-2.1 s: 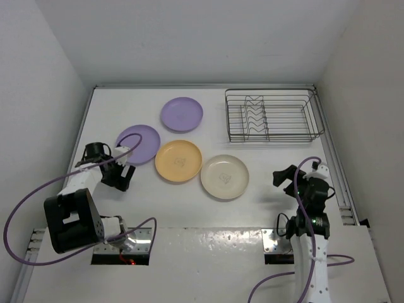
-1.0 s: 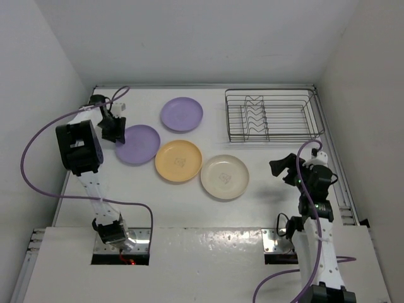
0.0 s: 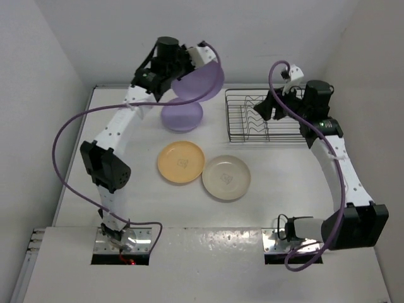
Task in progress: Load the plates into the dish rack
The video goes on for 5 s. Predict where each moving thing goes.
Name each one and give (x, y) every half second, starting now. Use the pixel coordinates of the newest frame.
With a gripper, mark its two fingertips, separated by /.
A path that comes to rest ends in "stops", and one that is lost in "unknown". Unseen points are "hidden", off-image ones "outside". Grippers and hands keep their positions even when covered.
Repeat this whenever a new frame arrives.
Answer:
purple plate: (198, 80) (241, 86) (256, 88) (259, 90) (257, 96) (255, 102) stops
beige plate: (226, 177) (226, 177) (226, 177) (226, 177) (226, 177) (226, 177) (226, 177) (231, 171) (243, 141) (253, 93) (260, 96)
robot's left gripper: (185, 60)/(185, 60) (235, 71)/(235, 71) (245, 71)/(245, 71) (247, 77)/(247, 77) (247, 81)/(247, 81) (237, 78)/(247, 94) (197, 51)/(215, 66) (159, 86)/(177, 97) (155, 84)/(173, 94) (153, 80)/(171, 90) (153, 79)/(171, 89)
robot's right gripper: (255, 106)/(267, 102) (284, 135)/(299, 131) (285, 140)/(300, 138) (282, 141)/(297, 138) (281, 141)/(296, 139) (278, 142)/(296, 139) (242, 172)/(253, 169) (246, 176)/(246, 176) (262, 119)/(263, 119) (263, 80)/(263, 79) (262, 80)/(262, 79)

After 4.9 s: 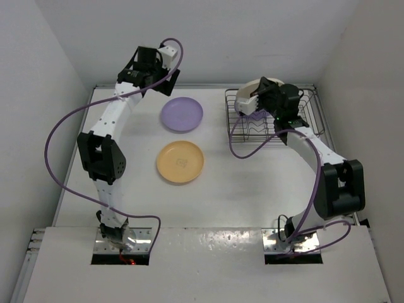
purple plate: (182, 114) (182, 114) (182, 114) (182, 114) (184, 109) (199, 94) (235, 88) (255, 98) (261, 98) (257, 110) (258, 112)
beige plate: (260, 94) (259, 106) stops
robot's left gripper: (153, 79)/(171, 89) (151, 77)/(169, 87) (160, 94)/(176, 102) (161, 112)/(168, 115) (165, 93)/(165, 93) (186, 71)/(186, 71) (229, 62)/(229, 62) (248, 75)/(248, 75) (252, 82)/(252, 82) (247, 89)/(252, 100) (238, 51)/(252, 72)
robot's right gripper: (262, 79)/(262, 78) (259, 93)/(259, 93) (260, 93)/(265, 77) (260, 91)/(266, 75) (266, 88)/(277, 74) (281, 89)/(297, 77) (292, 94)/(309, 84) (311, 100)/(332, 95) (313, 105)/(333, 101) (310, 107)/(329, 102) (302, 103)/(327, 96)

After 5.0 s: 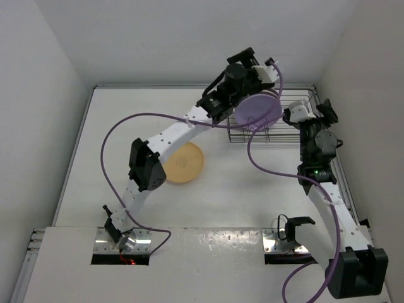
orange plate: (180, 162) (180, 162) (180, 162) (188, 129) (233, 116) (252, 95) (261, 101) (259, 118) stops
robot's left gripper: (244, 52)/(258, 73) (164, 108)/(176, 120) (159, 150)/(168, 155) (169, 129)/(169, 129) (222, 93)/(222, 93) (240, 81)/(240, 81) (248, 90)/(248, 90) (247, 102)/(249, 107) (245, 78)/(254, 98) (182, 74)/(200, 91) (130, 144)/(148, 153)
robot's right gripper: (304, 105)/(327, 98) (291, 100)/(320, 91) (281, 116)/(307, 104) (284, 118)/(311, 106) (288, 115)/(316, 105) (304, 106)/(334, 100) (310, 103)/(341, 98) (312, 104)/(344, 100) (318, 115)/(350, 121) (298, 164)/(318, 179) (294, 163)/(313, 180)

